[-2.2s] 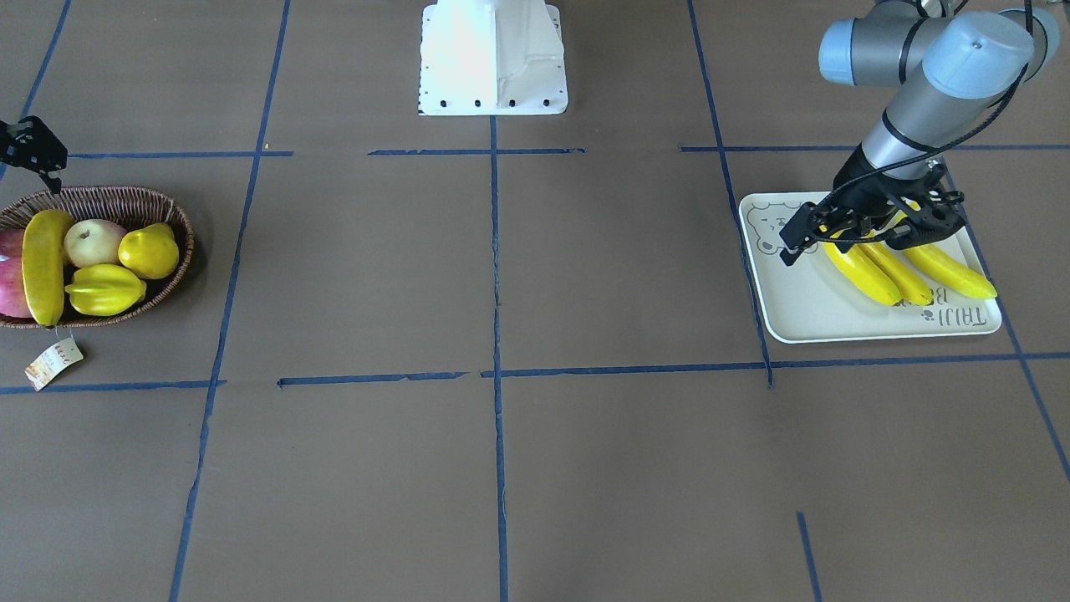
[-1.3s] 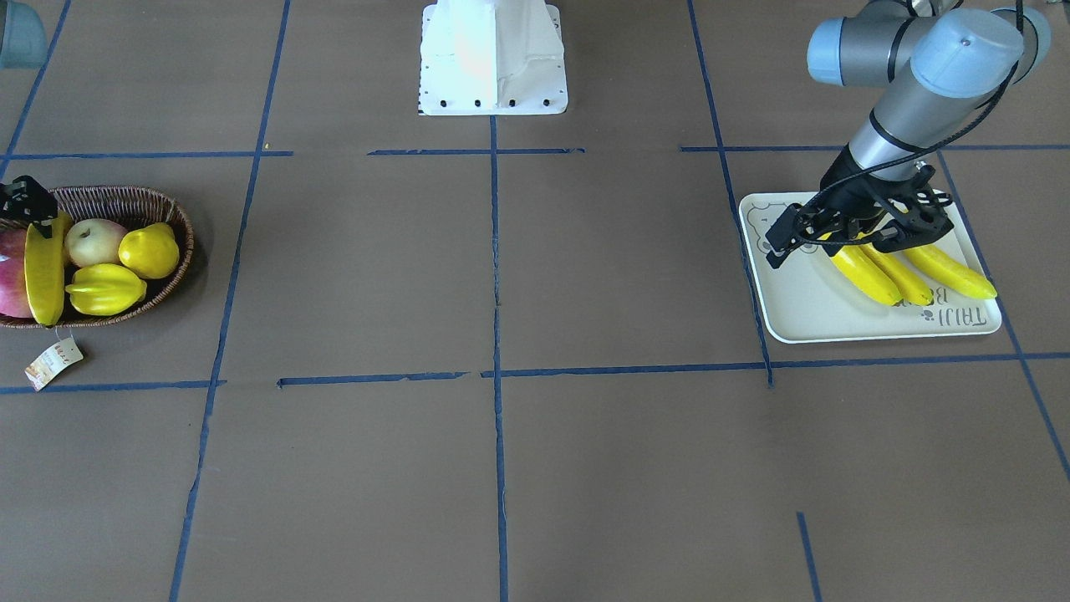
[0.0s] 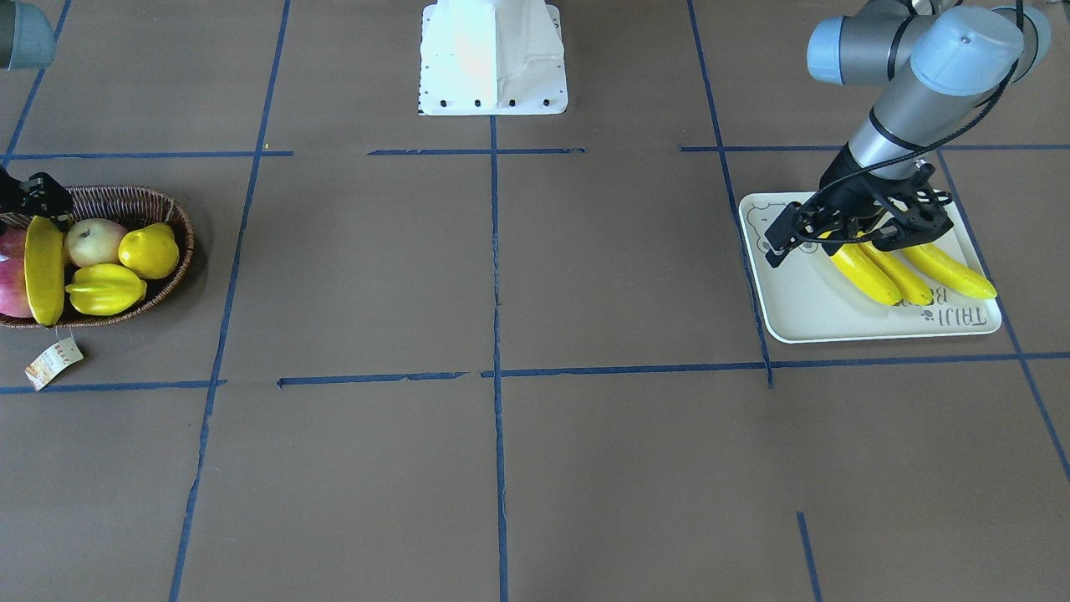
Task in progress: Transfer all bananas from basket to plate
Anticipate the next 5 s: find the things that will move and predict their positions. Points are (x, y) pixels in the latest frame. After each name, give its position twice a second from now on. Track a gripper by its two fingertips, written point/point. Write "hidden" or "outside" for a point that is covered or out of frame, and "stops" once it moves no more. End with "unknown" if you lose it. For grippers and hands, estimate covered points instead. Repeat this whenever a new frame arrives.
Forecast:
yellow banana: (43, 268) (59, 252) (75, 237) (91, 222) (333, 198) (411, 163) (449, 147) (459, 153) (469, 160) (517, 179) (631, 222)
robot's left gripper: (824, 253)/(773, 263) (824, 252)/(772, 263) (823, 251)/(771, 260) (790, 251)/(738, 258) (652, 233)/(604, 222) (554, 201)/(505, 175) (496, 179)/(444, 147) (475, 172)/(427, 144) (458, 171)/(439, 160) (491, 204)/(472, 194) (633, 281)/(615, 282)
robot's right gripper: (66, 227)/outside (53, 235)/(21, 240) (31, 195)/outside (111, 183)/(81, 192) (359, 162)/(333, 171) (435, 123)/(410, 135) (465, 102)/(440, 115) (468, 99)/(443, 113) (471, 91)/(433, 112) (459, 67)/(400, 102) (380, 100)/(319, 127)

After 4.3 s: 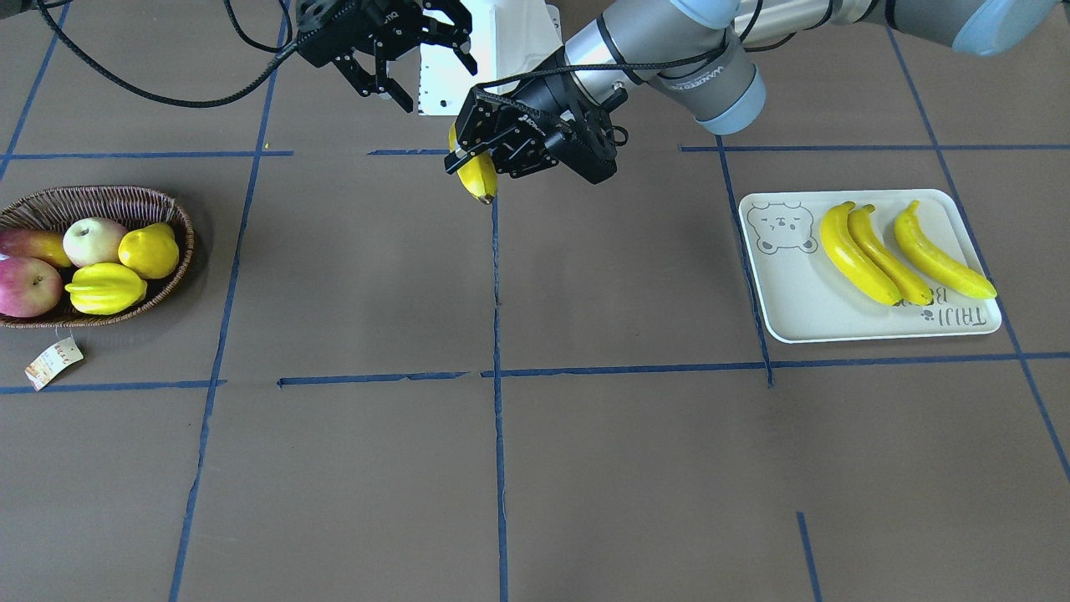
yellow banana: (475, 164) (589, 207) (703, 249) (773, 273) (797, 277) (814, 279) stops
robot's left gripper: (467, 182)/(448, 171) (574, 258)/(555, 256) (716, 294)/(699, 298) (809, 291)/(792, 297) (845, 272)/(810, 285) (877, 244)/(827, 254) (1055, 236)/(985, 239) outside outside stops
robot's right gripper: (472, 72)/(414, 106) (417, 81)/(357, 112) (307, 131)/(244, 152) (210, 158)/(141, 176) (153, 174)/(82, 188) (12, 199)/outside outside outside outside outside outside

